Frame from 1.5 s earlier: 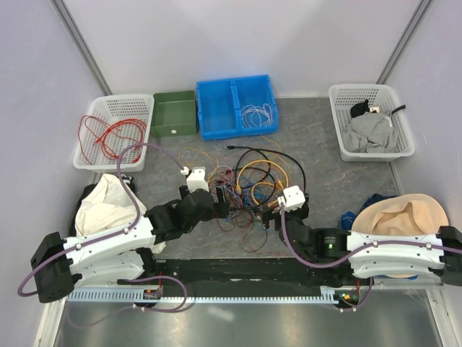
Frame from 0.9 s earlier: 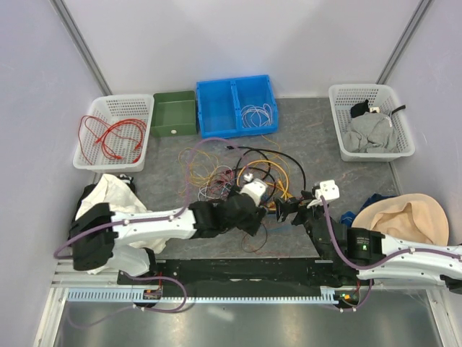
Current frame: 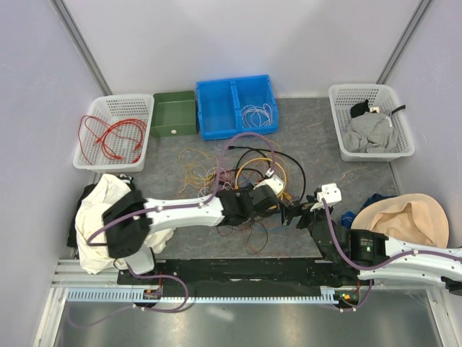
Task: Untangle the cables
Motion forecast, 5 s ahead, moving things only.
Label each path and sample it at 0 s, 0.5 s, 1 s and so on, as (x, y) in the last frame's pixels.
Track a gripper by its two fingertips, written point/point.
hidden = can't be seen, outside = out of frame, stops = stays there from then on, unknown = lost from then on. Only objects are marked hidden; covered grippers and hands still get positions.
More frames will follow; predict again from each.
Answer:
short black cable: (253, 181) (248, 169) (244, 158) (234, 130) (206, 121) (179, 118) (179, 102) (183, 91) (172, 100) (174, 97) (175, 97)
long black cable: (266, 175) (264, 181) (263, 187) stops
thin blue wire: (258, 204) (256, 210) (255, 216) (253, 220) stops
thin brown wire: (244, 224) (236, 225) (228, 226) stops
thin white wire: (217, 187) (219, 200) (222, 213) stops
robot's left gripper: (250, 204)/(250, 204) (232, 156)/(232, 156) (231, 153)/(231, 153) (225, 149)/(226, 149) (205, 122)/(205, 122) (176, 106)/(177, 106) (172, 82)/(172, 82) (180, 83)/(180, 83) (170, 101)/(170, 101) stops
robot's right gripper: (280, 201)/(306, 196) (281, 197)/(306, 194) (274, 194)/(298, 191) (273, 193)/(298, 189) (272, 194)/(296, 190) (275, 196)/(299, 192) (274, 197)/(298, 193) (274, 199)/(299, 194) (276, 198)/(301, 194) (273, 200)/(298, 195) (269, 200)/(295, 196)

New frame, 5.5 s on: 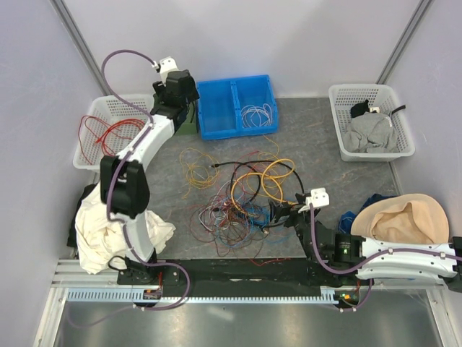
thin red wire: (240, 184) (240, 184) (240, 184) (240, 184) (240, 171) (231, 95) (212, 66) (237, 82) (228, 104) (219, 116) (227, 127)
long black cable: (261, 188) (261, 188) (261, 188) (261, 188) (262, 186) (266, 172) (235, 175) stops
thick yellow cable: (262, 184) (262, 184) (262, 184) (262, 184) (262, 183) (264, 174) (248, 169) stops
thin blue wire: (253, 220) (253, 220) (253, 220) (253, 220) (253, 218) (252, 206) (235, 204) stops
thin white wire: (221, 215) (221, 215) (221, 215) (221, 215) (221, 214) (223, 204) (218, 211) stops
robot's left gripper: (172, 97)/(190, 90) (215, 148)/(231, 147) (219, 169)/(236, 169) (230, 175)/(248, 175) (242, 161)/(242, 161) (213, 79)/(213, 79) (176, 11)/(176, 11) (225, 69)/(225, 69) (200, 83)/(200, 83) (207, 104)/(207, 104) (224, 122)/(224, 122)
robot's right gripper: (270, 198)/(295, 194) (274, 195)/(300, 191) (278, 197)/(302, 194) (281, 198)/(305, 195) (281, 197)/(306, 195) (279, 196)/(304, 193) (269, 190)/(294, 184) (259, 174)/(285, 164) (274, 182)/(298, 173) (269, 181)/(293, 171) (244, 155)/(272, 139)

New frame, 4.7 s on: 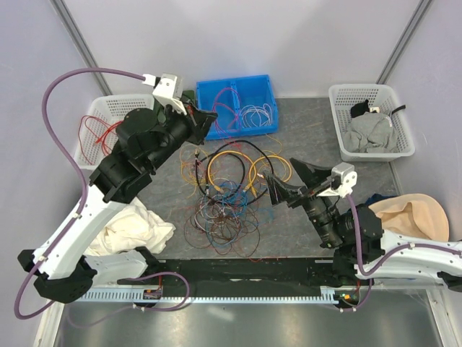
thin red wire: (226, 121) (227, 131) (231, 137) (280, 164) (274, 150) (264, 152) (260, 154) (258, 152) (195, 129) (146, 109) (119, 106)
robot's left gripper: (216, 113)/(216, 113) (225, 126)/(225, 126) (218, 133)/(218, 133) (194, 128)/(219, 133) (226, 149)/(240, 168) (245, 145)/(253, 175) (272, 148)/(277, 175) (275, 164)/(275, 164) (209, 92)/(209, 92) (133, 65)/(133, 65) (93, 91)/(93, 91)
robot's right gripper: (264, 171)/(289, 158) (221, 150)/(253, 135) (251, 124)/(251, 124) (286, 122)/(286, 122) (287, 115)/(287, 115) (264, 126)/(264, 126) (261, 128)/(261, 128) (266, 131)/(273, 129) (266, 154)/(293, 144) (272, 173)/(298, 164) (267, 177)/(292, 169)

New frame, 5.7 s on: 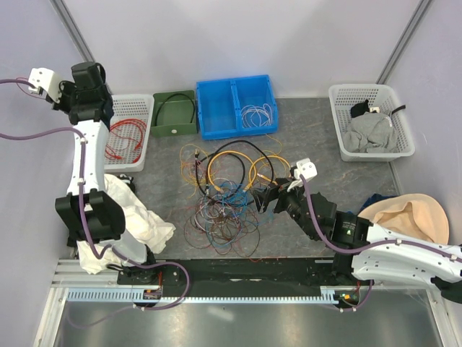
thin red wire: (79, 108) (103, 131) (114, 139) stops
long black cable: (233, 173) (233, 173) (233, 173) (233, 173) (234, 173) (236, 172) (234, 175) (234, 182) stops
thin yellow wire: (196, 168) (196, 168) (196, 168) (196, 168) (196, 168) (196, 170) (195, 176) (193, 180) (193, 175) stops
thin blue wire: (233, 203) (233, 203) (233, 203) (233, 203) (234, 201) (237, 195) (236, 192) (234, 198) (233, 201) (224, 192) (219, 167)
thin brown wire: (222, 228) (222, 228) (222, 228) (222, 228) (222, 223) (222, 210) (223, 198) (236, 219) (227, 225) (222, 223) (220, 219)
robot's left gripper: (58, 106)/(58, 106) (95, 150)/(105, 133) (129, 142)/(142, 122) (205, 173)/(225, 168) (201, 200)/(222, 196) (214, 185)/(214, 185) (227, 140)/(227, 140) (217, 165)/(217, 165) (193, 177)/(193, 177) (192, 129)/(192, 129) (205, 92)/(205, 92)
robot's right gripper: (252, 188)/(276, 179) (256, 186)/(279, 178) (254, 189)/(278, 181) (255, 195)/(278, 188) (259, 200)/(283, 195) (268, 198)/(292, 193) (283, 188)/(307, 185) (287, 188)/(312, 186) (264, 196)/(289, 190) (237, 192)/(261, 183) (235, 175)/(258, 162)

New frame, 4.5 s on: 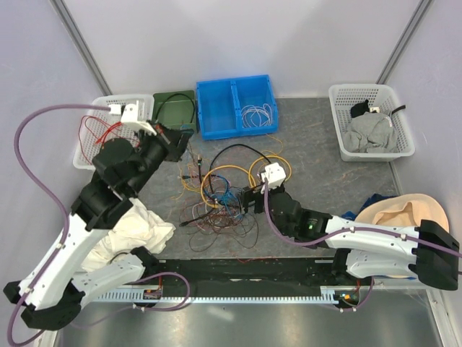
thin blue wire: (224, 192) (219, 167) (220, 163) (220, 164) (238, 160) (252, 169) (259, 173) (260, 173) (259, 175) (255, 172) (253, 172)
robot's left gripper: (192, 128)/(192, 128) (205, 92)/(205, 92) (213, 99)/(213, 99) (206, 103)/(206, 103) (180, 132)/(204, 133) (183, 143)/(204, 148) (225, 136)/(238, 153) (247, 141)/(255, 155) (257, 146)/(257, 146) (244, 118)/(244, 118) (246, 124)/(246, 124)
robot's right gripper: (237, 192)/(261, 182) (235, 175)/(258, 162) (219, 173)/(243, 162) (224, 161)/(224, 161) (252, 116)/(252, 116) (269, 127)/(269, 127) (264, 139)/(264, 139) (263, 142)/(263, 142) (259, 151)/(272, 144) (280, 155)/(301, 145) (256, 143)/(270, 135)

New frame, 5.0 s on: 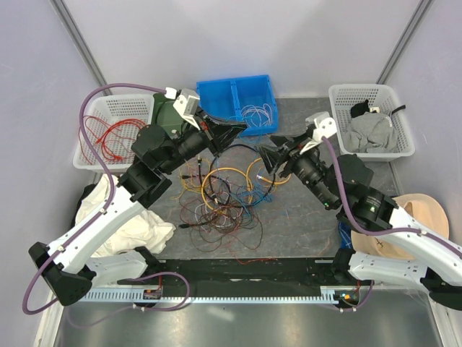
thin blue wire: (253, 172) (254, 173) (253, 172) (257, 169) (269, 163) (270, 159) (272, 150) (297, 135) (292, 120) (264, 91) (232, 67)
robot's left gripper: (246, 124)/(246, 124) (246, 127)/(246, 127) (245, 125)/(245, 125) (237, 124)/(237, 124) (212, 151)/(235, 155) (211, 147)/(231, 156) (251, 154)/(262, 174) (261, 153)/(271, 173) (223, 155)/(241, 166) (182, 180)/(201, 175) (174, 201)/(191, 192)
robot's right gripper: (257, 144)/(272, 136) (265, 146)/(273, 142) (253, 154)/(259, 151) (260, 149)/(260, 149) (303, 126)/(303, 126) (293, 121)/(293, 121) (286, 99)/(286, 99) (338, 59)/(338, 59) (325, 43)/(325, 43) (268, 27)/(268, 27) (249, 5)/(249, 5)

